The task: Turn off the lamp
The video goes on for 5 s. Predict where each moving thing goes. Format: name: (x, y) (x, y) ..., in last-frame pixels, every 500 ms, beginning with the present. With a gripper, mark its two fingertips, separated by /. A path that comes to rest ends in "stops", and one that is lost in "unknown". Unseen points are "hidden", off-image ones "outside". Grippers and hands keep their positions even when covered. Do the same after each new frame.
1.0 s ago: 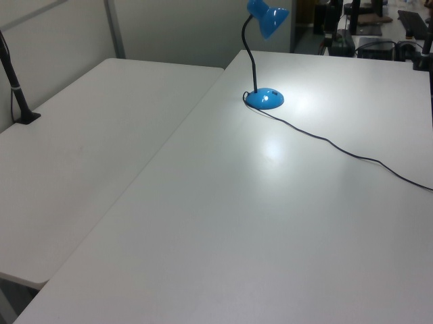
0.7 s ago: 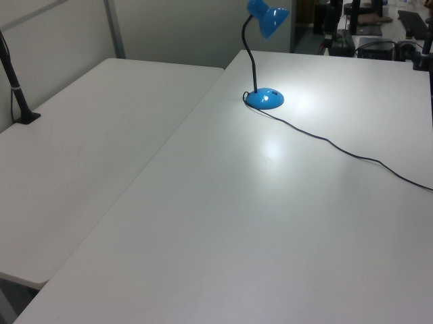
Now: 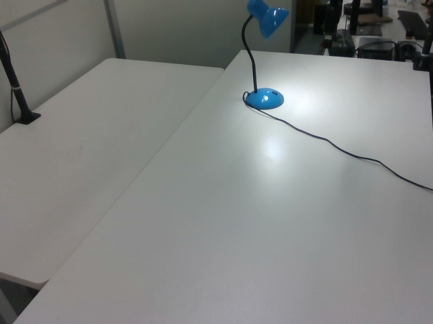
gripper: (332, 36)/(328, 47) (332, 37)/(335, 48) (323, 51)/(322, 63) (301, 75)/(300, 76) (284, 87)/(284, 88) (280, 90)/(280, 90) (280, 92)/(280, 93) stops

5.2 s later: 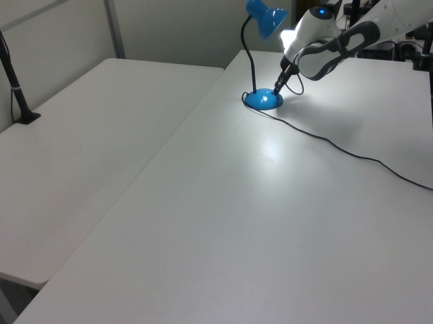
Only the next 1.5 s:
gripper: (277, 91)/(276, 91) (278, 94)/(278, 94) (282, 94)/(282, 95) (315, 77)/(310, 85)

